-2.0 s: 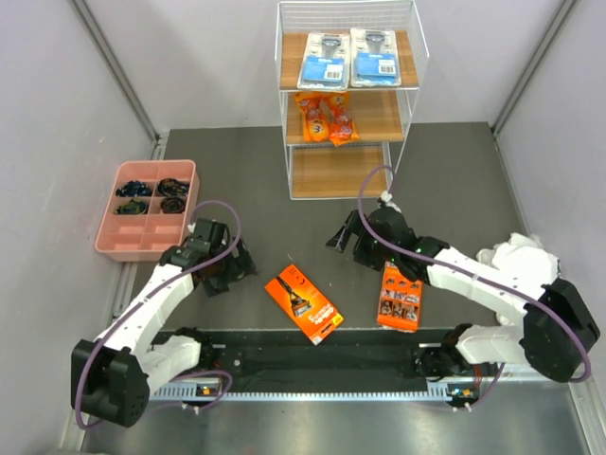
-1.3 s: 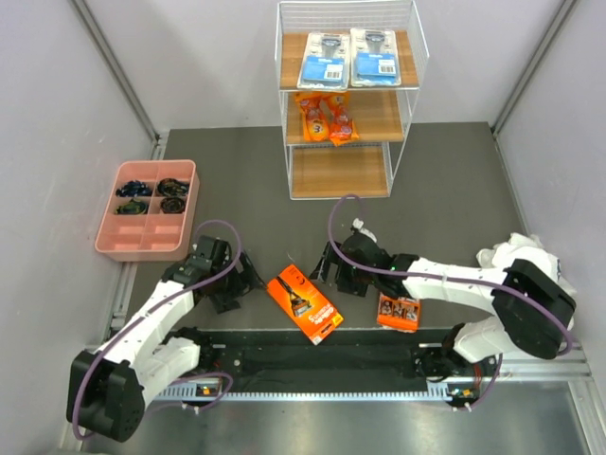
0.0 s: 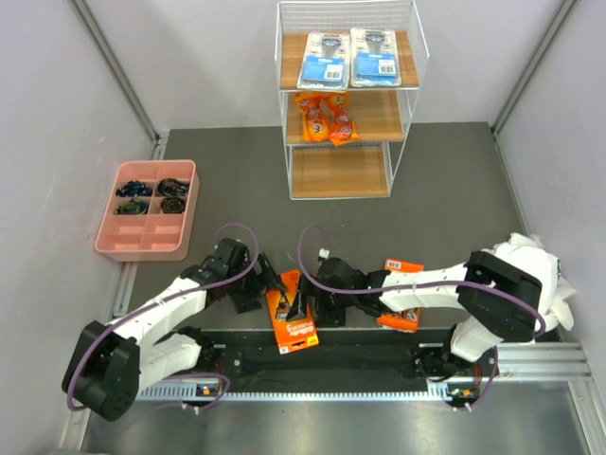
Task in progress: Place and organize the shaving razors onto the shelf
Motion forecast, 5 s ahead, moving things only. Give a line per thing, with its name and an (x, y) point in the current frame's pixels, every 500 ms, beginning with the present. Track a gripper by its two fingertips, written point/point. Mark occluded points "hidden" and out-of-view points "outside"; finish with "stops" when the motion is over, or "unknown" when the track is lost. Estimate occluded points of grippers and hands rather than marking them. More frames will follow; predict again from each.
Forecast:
orange razor box with razor picture: (292, 312) (287, 315) (296, 326) (296, 328) (295, 327) (296, 326) (297, 321) (295, 309) (300, 288) (317, 265) (334, 255)
robot's left gripper: (261, 305)/(285, 288) (267, 314)/(291, 299) (276, 326)/(299, 314) (273, 336)/(295, 323) (272, 340)/(293, 328) (279, 337)/(289, 331) (284, 331)/(289, 328) (278, 320)/(284, 317) (285, 298)/(292, 296) (304, 272)/(309, 270) (320, 265)/(323, 263)
robot's right gripper: (288, 319)/(314, 324) (283, 324)/(307, 329) (293, 337)/(312, 341) (294, 338)/(312, 341) (293, 337)/(311, 341) (291, 335)/(309, 339) (294, 330)/(314, 334) (303, 311)/(329, 316) (319, 297)/(343, 304) (331, 296)/(355, 304) (344, 290)/(364, 300)

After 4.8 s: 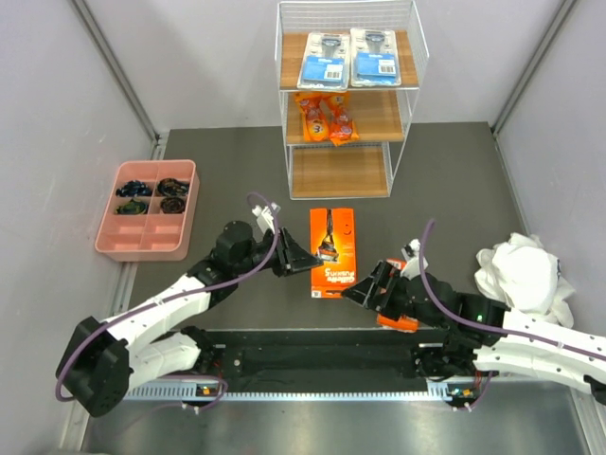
orange razor box with razor picture: (333, 253) (335, 257) (335, 258) (332, 259) (330, 263) (328, 272) (325, 277) (323, 269) (324, 243) (321, 217) (315, 195)
robot's left gripper: (318, 264)/(322, 261) (321, 267)/(324, 265) (321, 270)/(323, 268) (319, 270)/(322, 268) (314, 275)/(324, 267) (274, 258)/(300, 252) (234, 270)/(267, 261) (233, 272)/(265, 263) (235, 276)/(267, 268) stops
robot's right gripper: (343, 292)/(363, 301) (344, 288)/(363, 296) (344, 285)/(352, 289) (343, 286)/(348, 288) (343, 285)/(347, 288) (344, 289)/(348, 291) (343, 291)/(347, 293) (336, 286)/(340, 288) (340, 256)/(344, 259) (337, 220)/(339, 224) (328, 207)/(331, 211)

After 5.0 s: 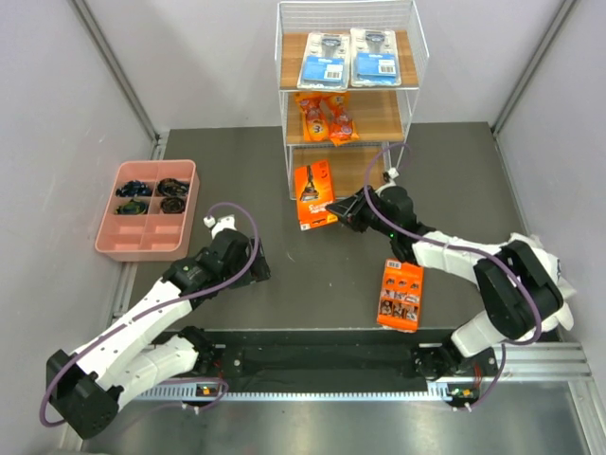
orange razor box with razor picture: (315, 194) (311, 188) (311, 183) (308, 175) (310, 177) (313, 183) (313, 183) (313, 182) (313, 175) stops
robot's right gripper: (328, 207)/(331, 211) (323, 200)/(326, 204) (321, 196)/(323, 200) (317, 186)/(320, 190) (317, 188)/(324, 196) (321, 194)/(333, 208) (319, 212)/(325, 219) (317, 210)/(319, 214) (320, 198)/(322, 202) (316, 193)/(326, 208) (314, 192)/(329, 211)

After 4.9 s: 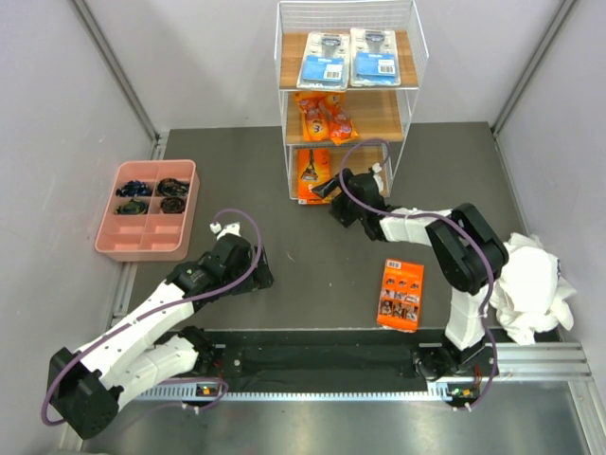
orange razor box with barcode: (401, 296) (401, 296) (401, 296) (401, 296) (401, 296) (392, 292) (363, 296) (325, 310) (312, 318) stops
robot's left gripper: (240, 286)/(271, 279) (245, 285)/(275, 278) (257, 284)/(286, 278) (273, 284)/(299, 278) (282, 284)/(307, 277) (286, 283)/(311, 277) (289, 283)/(313, 276) (283, 298)/(307, 291) (280, 310)/(302, 301) (278, 331)/(298, 322) (285, 333)/(300, 321)
robot's right gripper: (314, 191)/(329, 210) (314, 207)/(334, 224) (348, 221)/(371, 238) (394, 250)/(418, 271) (407, 274)/(431, 296) (394, 283)/(411, 296) (365, 296)/(380, 300) (328, 310)/(343, 309) (315, 323)/(331, 322) stops

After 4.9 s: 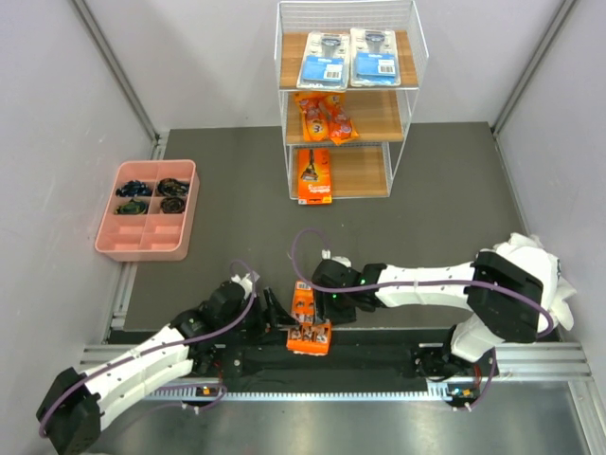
orange razor box with barcode: (312, 318) (313, 321) (312, 322) (312, 319) (311, 316) (311, 312) (314, 289) (323, 250) (335, 253) (334, 258) (334, 260)
robot's left gripper: (282, 335)/(298, 324) (292, 326)/(303, 317) (293, 335)/(306, 327) (300, 338)/(311, 333) (299, 327)/(304, 324) (297, 327)/(302, 325) (302, 303)/(307, 301) (312, 264)/(315, 261) (326, 265)/(326, 262) (324, 268)/(325, 265) (325, 272)/(325, 267)
robot's right gripper: (315, 323)/(331, 323) (317, 325)/(332, 324) (315, 326)/(331, 325) (314, 328)/(330, 327) (311, 321)/(331, 319) (313, 297)/(340, 298) (326, 297)/(352, 300) (337, 295)/(361, 301) (337, 285)/(355, 291) (350, 281)/(360, 288) (345, 282)/(352, 286)

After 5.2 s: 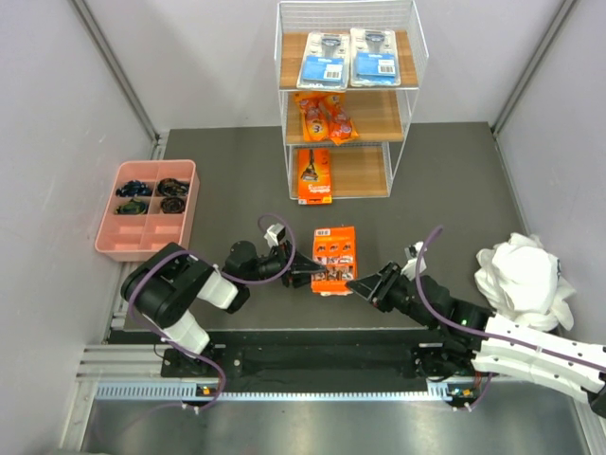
orange razor box with barcode: (334, 261) (336, 261) (337, 259) (336, 272) (335, 276) (324, 261) (326, 237) (333, 212) (344, 199) (346, 190) (349, 181)
robot's left gripper: (326, 273)/(326, 268) (327, 273)/(327, 268) (324, 272)/(329, 261) (267, 258)/(294, 251) (249, 269)/(279, 262) (248, 272)/(278, 266) stops
robot's right gripper: (348, 283)/(352, 286) (350, 282)/(354, 285) (353, 281)/(355, 284) (355, 286)/(358, 288) (356, 288)/(359, 290) (340, 273)/(344, 275) (344, 241)/(347, 244) (354, 221)/(356, 224) (365, 210)/(367, 213) (362, 198)/(364, 202) (363, 188)/(365, 192)

